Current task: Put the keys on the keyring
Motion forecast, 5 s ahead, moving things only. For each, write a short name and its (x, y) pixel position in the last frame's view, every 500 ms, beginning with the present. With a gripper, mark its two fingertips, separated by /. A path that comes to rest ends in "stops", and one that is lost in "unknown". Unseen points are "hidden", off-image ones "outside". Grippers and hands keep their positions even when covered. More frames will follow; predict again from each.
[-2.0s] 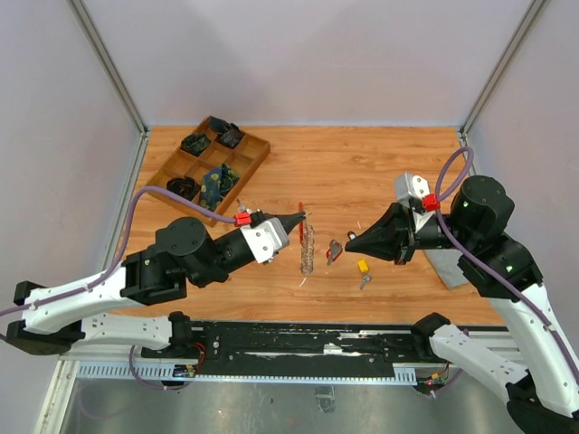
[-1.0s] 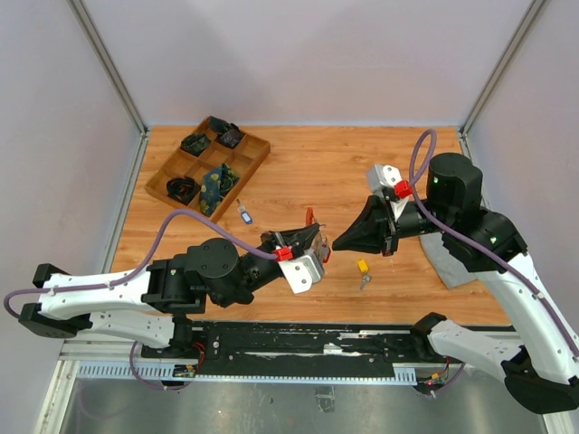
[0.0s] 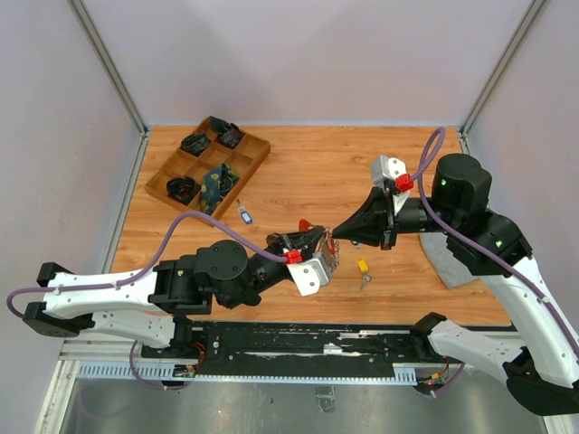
robot's right gripper: (332, 233)/(332, 233) (334, 227)/(334, 227) (334, 225)/(334, 224) (335, 227)/(335, 226) (343, 224)/(343, 223) (356, 218)/(356, 217) (346, 228)/(346, 228) (333, 230)/(333, 229) (330, 232)/(330, 231) (332, 231)/(332, 230) (333, 227)/(333, 227)

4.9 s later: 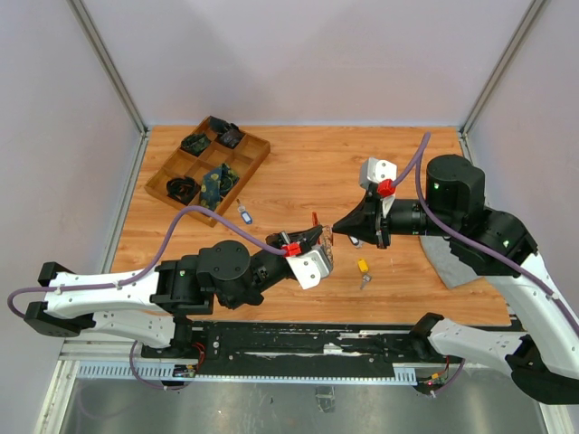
metal keyring holder with red handle: (323, 243) (324, 244) (323, 246) (322, 249) (321, 251) (321, 256) (323, 262) (325, 268) (328, 269) (328, 269) (334, 279)
key with red tag: (330, 238) (330, 238) (330, 238) (329, 240) (328, 241) (329, 245) (332, 252) (335, 258) (338, 259) (341, 257) (352, 267)
robot's left gripper: (323, 229)/(323, 229) (324, 229)/(324, 229) (324, 228)/(324, 228) (325, 229)/(325, 229) (323, 227)/(323, 227) (327, 245)/(327, 245) (327, 250)/(327, 250) (329, 252)/(329, 252) (329, 252)/(329, 252) (329, 248)/(333, 258) (321, 243)/(334, 273)
robot's right gripper: (333, 228)/(333, 227) (332, 227)/(333, 227) (332, 229)/(332, 228) (333, 230)/(333, 230) (343, 235)/(345, 224) (343, 241)/(344, 223) (337, 252)/(336, 235) (335, 250)/(334, 240) (330, 251)/(329, 246) (333, 248)/(333, 247) (343, 259)/(343, 259)

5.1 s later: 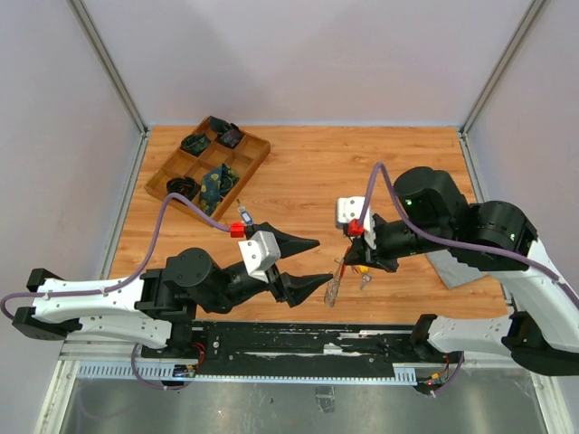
metal keyring holder with red handle: (336, 280) (338, 282) (336, 289) (333, 292) (338, 281) (336, 284) (333, 280) (321, 279) (330, 279) stops
key with red tag: (354, 269) (355, 269) (354, 272) (352, 275) (351, 276) (348, 275) (340, 271) (335, 269) stops
robot's left gripper: (321, 244)/(334, 274) (330, 260)/(338, 281) (334, 260)/(340, 275) (338, 262)/(341, 271) (342, 266)/(343, 270) (343, 267)/(343, 267) (336, 262)/(336, 262) (331, 260)/(331, 260) stops
robot's right gripper: (344, 261)/(344, 261) (348, 259)/(348, 258) (345, 269)/(345, 268) (343, 272)/(343, 271) (343, 272)/(343, 272) (344, 270)/(343, 267) (359, 258)/(363, 243) (340, 264)/(346, 252) (337, 250)/(339, 244) (339, 260)/(338, 254) (336, 262)/(335, 256)

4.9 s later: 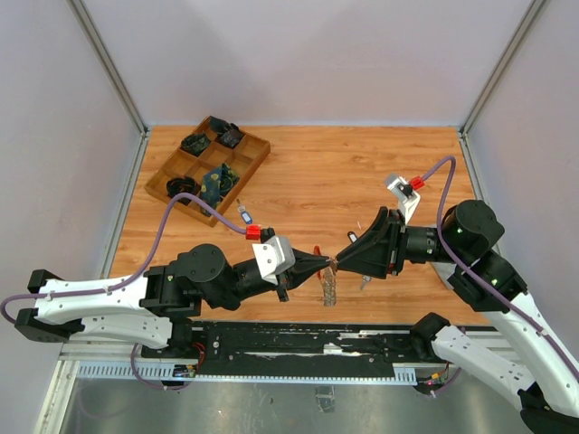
metal keyring holder with red handle: (327, 278) (324, 282) (326, 281) (327, 281) (328, 280) (330, 280) (331, 281) (333, 282) (335, 283) stops
key with red tag: (334, 270) (335, 270) (337, 274) (338, 275) (338, 276) (339, 275) (341, 274) (342, 272) (344, 274) stops
robot's left gripper: (331, 261)/(331, 261) (331, 263)/(331, 263) (333, 262)/(333, 262) (333, 261)/(333, 261) (332, 260)/(332, 260) (334, 260)/(334, 260) (336, 262)/(336, 262) (338, 262)/(338, 262) (341, 264)/(341, 264) stops
robot's right gripper: (336, 262)/(336, 256) (337, 261)/(336, 255) (337, 261)/(337, 260) (337, 261)/(337, 261) (336, 262)/(336, 261) (335, 264)/(336, 260) (350, 265)/(351, 251) (345, 264)/(344, 251) (346, 265)/(345, 253) (343, 267)/(342, 257) (343, 267)/(341, 260)

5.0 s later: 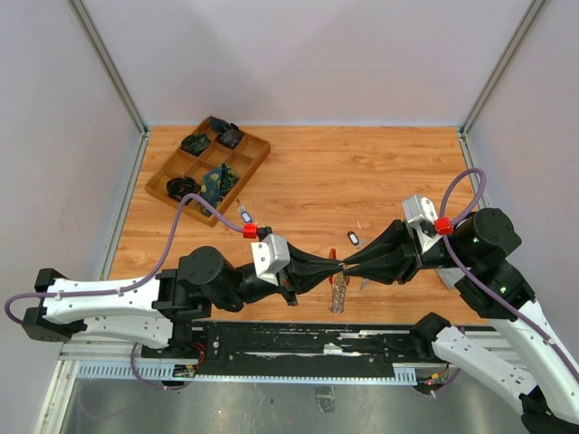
metal keyring holder with red handle: (337, 285) (337, 285) (337, 284) (338, 285) (345, 278) (341, 283) (330, 294) (332, 300) (338, 294) (328, 301) (331, 293)
key with red tag: (346, 277) (346, 277) (346, 276) (348, 277) (356, 275) (354, 278) (348, 283) (346, 290) (346, 291) (345, 290) (343, 284)
robot's left gripper: (343, 265)/(343, 265) (343, 265)/(343, 265) (343, 265)/(343, 265) (341, 261)/(344, 268) (315, 245)/(323, 265) (311, 248)/(322, 273) (328, 261)/(336, 281) (335, 267)/(339, 281) (340, 273)/(342, 280) (341, 275)/(342, 278) (339, 274)/(339, 274)
robot's right gripper: (343, 267)/(341, 260) (342, 268)/(341, 259) (342, 265)/(341, 263) (344, 263)/(344, 262) (355, 258)/(355, 258) (350, 273)/(350, 272) (345, 274)/(345, 274) (343, 281)/(343, 280) (342, 283)/(342, 282) (343, 281)/(343, 281) (343, 278)/(343, 268)

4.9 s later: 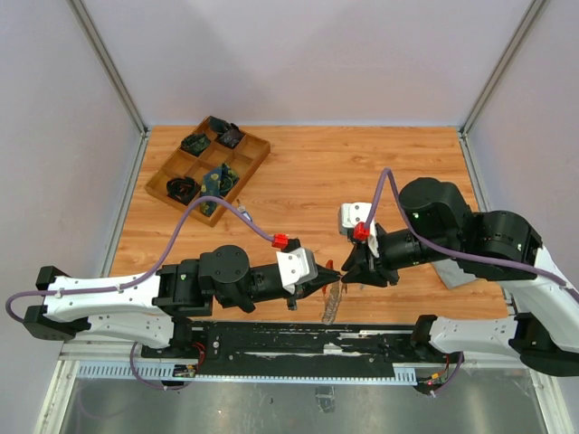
metal keyring holder with red handle: (332, 295) (325, 280) (326, 279) (323, 285) (316, 282) (317, 279) (318, 279) (318, 279) (320, 282) (320, 285) (324, 285)
key with red tag: (345, 286) (333, 275) (330, 272) (330, 272) (329, 274) (329, 272) (328, 271) (328, 272) (329, 273) (329, 275) (334, 275)
robot's left gripper: (341, 276)/(341, 276) (327, 267)/(327, 267) (325, 263)/(325, 263) (325, 263)/(325, 263) (324, 261)/(324, 261) (323, 260)/(323, 260) (323, 260)/(323, 260) (322, 260)/(322, 260) (324, 262)/(324, 262) stops
robot's right gripper: (342, 279)/(341, 271) (343, 270)/(346, 257) (331, 259)/(334, 252) (329, 259)/(331, 254) (330, 259)/(330, 258) (329, 261)/(330, 260) (327, 260)/(328, 257) (345, 255)/(348, 246) (330, 266)/(331, 254) (326, 268)/(326, 258) (323, 265)/(323, 265)

